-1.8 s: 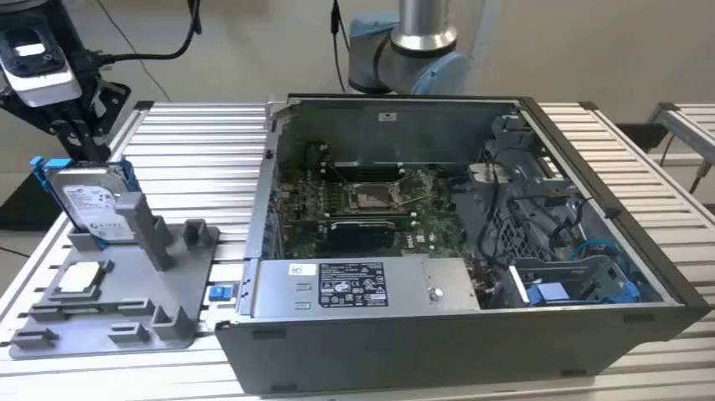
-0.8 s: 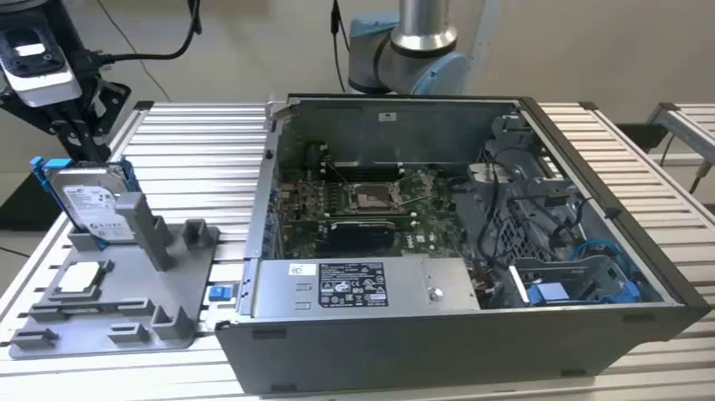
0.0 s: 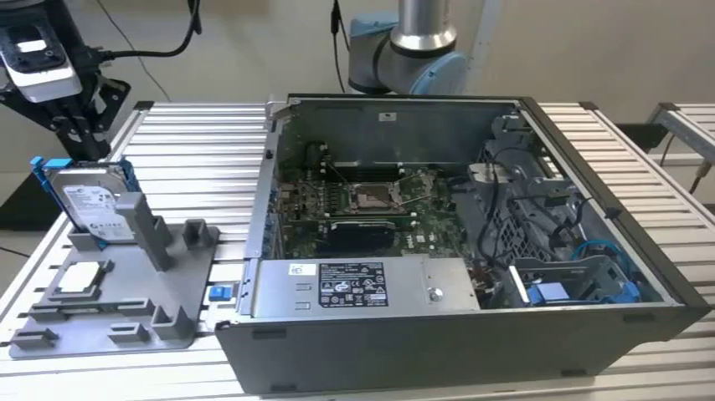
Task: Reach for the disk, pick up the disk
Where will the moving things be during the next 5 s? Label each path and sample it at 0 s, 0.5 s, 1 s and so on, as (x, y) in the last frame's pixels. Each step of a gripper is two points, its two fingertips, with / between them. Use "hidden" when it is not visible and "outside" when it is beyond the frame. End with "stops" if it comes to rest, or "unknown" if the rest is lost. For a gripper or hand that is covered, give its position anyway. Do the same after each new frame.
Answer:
gripper: (103, 156)/(103, 156) (92, 154)/(92, 154) (76, 151)/(76, 151) (63, 152)/(63, 152) (54, 153)/(54, 153) stops

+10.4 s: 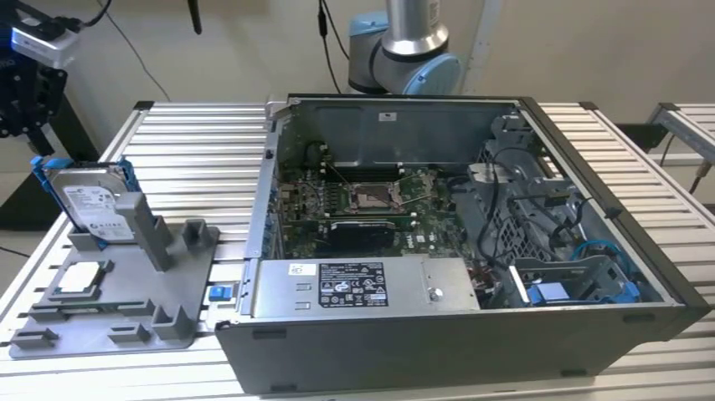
gripper: (46, 154)/(46, 154) (45, 155)/(45, 155) (45, 155)/(45, 155) (45, 155)/(45, 155) (45, 155)/(45, 155) (45, 156)/(45, 156) (51, 156)/(51, 156) (52, 156)/(52, 156) (64, 133)/(29, 168) (67, 128)/(24, 170) (67, 127)/(25, 170)

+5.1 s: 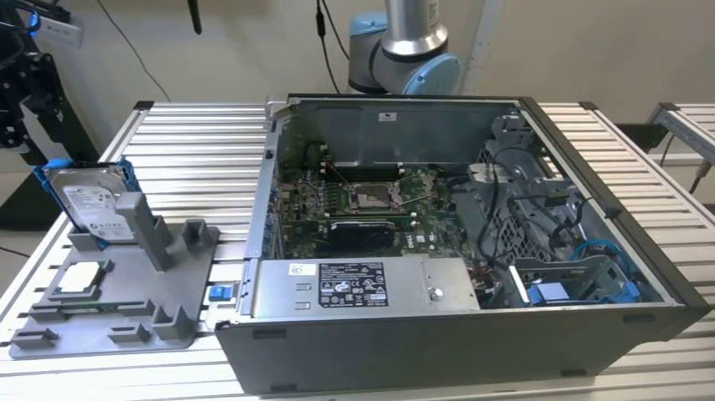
gripper: (67, 127)/(25, 169) (67, 127)/(25, 170) (70, 131)/(29, 173) (74, 137)/(34, 179) (75, 140)/(38, 183) (76, 145)/(43, 188) (79, 151)/(47, 193) (82, 156)/(51, 199) (85, 161)/(55, 204) (88, 165)/(60, 208) (91, 169)/(64, 212)

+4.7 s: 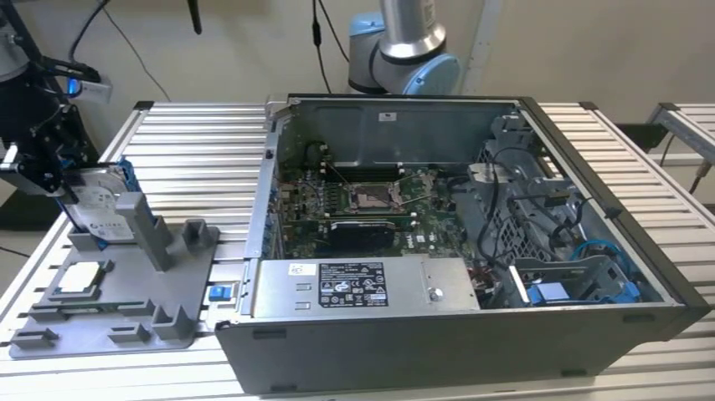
gripper: (89, 167)/(61, 210) (92, 170)/(65, 213) (93, 170)/(66, 214) (93, 171)/(66, 214) (93, 171)/(66, 214) (93, 171)/(66, 214) (85, 198)/(85, 198) stops

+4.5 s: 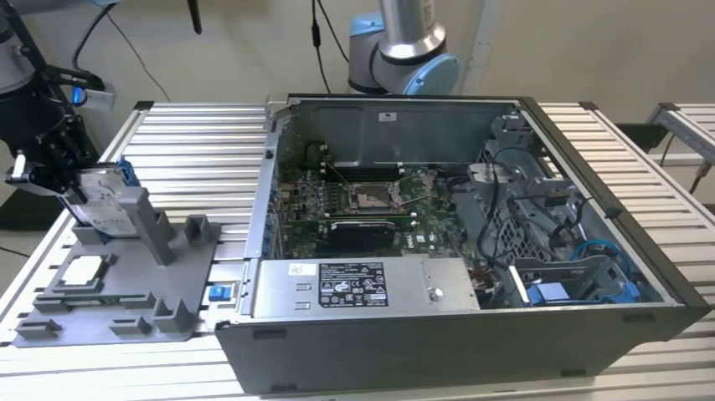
hard disk in blue caddy: (102, 199) (99, 194) (96, 188) (92, 182) (88, 173) (84, 165) (79, 155) (74, 145) (68, 135) (63, 125) (57, 115)
gripper: (86, 198)/(86, 198) (84, 195)/(84, 195) (78, 186)/(78, 186) (72, 178)/(72, 178) (67, 170)/(67, 170) (60, 160)/(60, 160) (53, 150)/(53, 150) (47, 140)/(47, 140) (40, 130)/(40, 130) (33, 119)/(33, 119) (25, 108)/(25, 108)

